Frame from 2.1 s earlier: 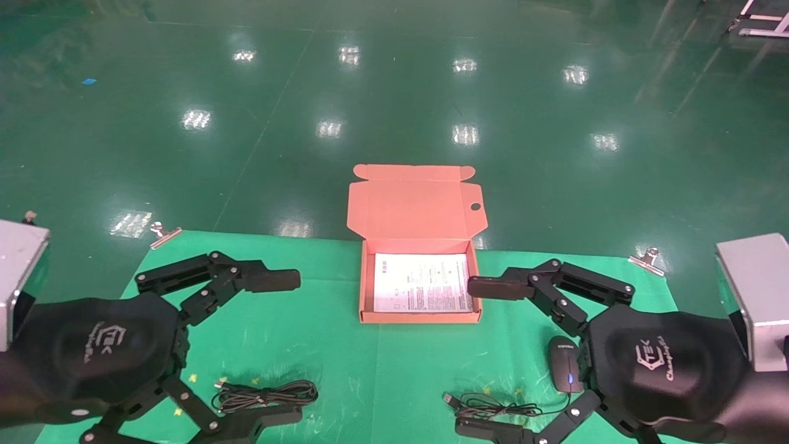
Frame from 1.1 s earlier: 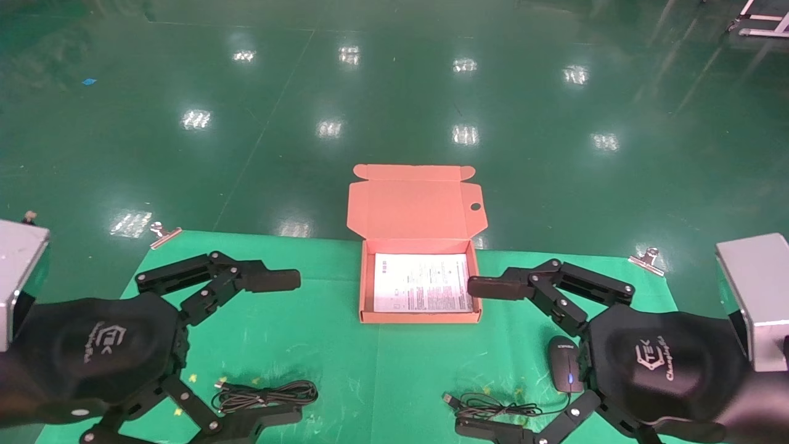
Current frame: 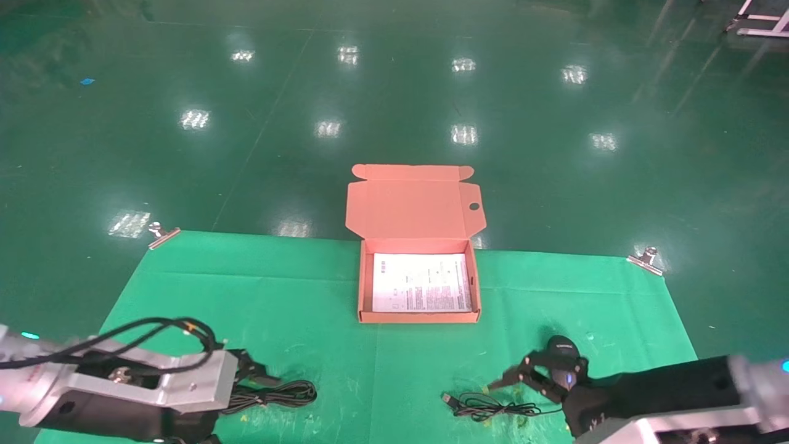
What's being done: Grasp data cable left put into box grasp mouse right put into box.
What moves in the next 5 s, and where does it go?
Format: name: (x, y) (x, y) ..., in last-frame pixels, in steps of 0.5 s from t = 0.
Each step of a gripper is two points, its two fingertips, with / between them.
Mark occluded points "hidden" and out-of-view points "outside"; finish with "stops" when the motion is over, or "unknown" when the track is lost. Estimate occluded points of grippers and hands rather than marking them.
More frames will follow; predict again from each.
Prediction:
black coiled data cable: (265, 395) (265, 395) (265, 395) (265, 395) (265, 395) (265, 395) (266, 393) (271, 391) (265, 372) (266, 276) (291, 161)
black wired mouse: (565, 365) (565, 365) (565, 365) (565, 365) (565, 365) (565, 365) (565, 365) (566, 362) (569, 331) (529, 236) (444, 151)
robot's left gripper: outside/(277, 395) outside/(250, 390) (254, 433)/(255, 382) (256, 434)/(255, 386) (255, 426)/(254, 379) (256, 423)/(255, 381) (258, 416)/(258, 390) (261, 411)/(261, 401) (252, 397)/(253, 390) (250, 281)/(251, 274) (276, 169)/(276, 162)
robot's right gripper: outside/(504, 395) (560, 440)/(524, 389) (536, 432)/(511, 381) (526, 429)/(507, 379) (527, 423)/(508, 375) (524, 420)/(507, 377) (518, 412)/(508, 386) (517, 401)/(514, 393) (546, 338)/(545, 336) (525, 171)/(526, 169) (437, 73)/(438, 70)

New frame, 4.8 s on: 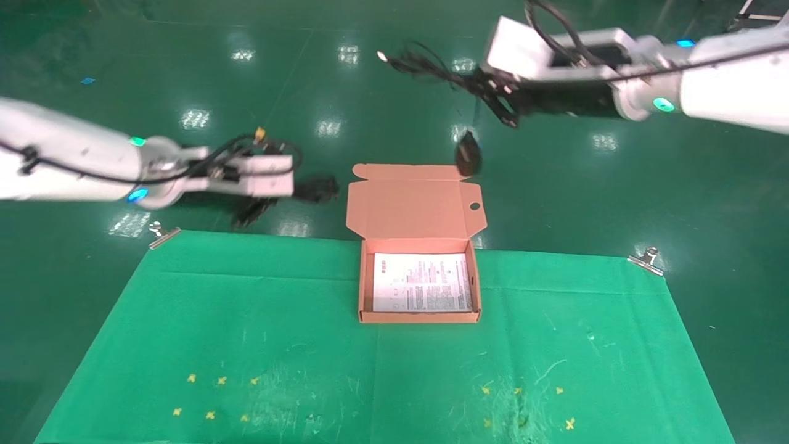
black coiled data cable: (288, 191) (296, 116) (277, 144) (240, 168) (233, 173) (243, 177) (294, 197) (355, 232) (406, 258) (420, 263) (420, 281)
black wired mouse: (467, 154) (409, 146) (418, 178) (413, 233) (406, 271) (402, 298) stops
robot's left gripper: (270, 206)/(270, 200) (278, 137)/(277, 130) (258, 159)/(258, 152) (221, 184)/(220, 178) (211, 189)/(211, 182) (212, 189)/(211, 183) (271, 206)/(270, 200) (351, 241)/(351, 236) (397, 268)/(398, 262) (405, 268)/(406, 261) (400, 255)/(401, 240)
robot's right gripper: (469, 99)/(470, 96) (412, 60)/(412, 57) (401, 103)/(402, 100) (391, 174)/(391, 172) (389, 228)/(389, 226) (420, 254)/(421, 252) (434, 249)/(436, 244) (506, 223)/(516, 208) (551, 223)/(572, 192) (557, 227)/(584, 187) (558, 216)/(586, 175)

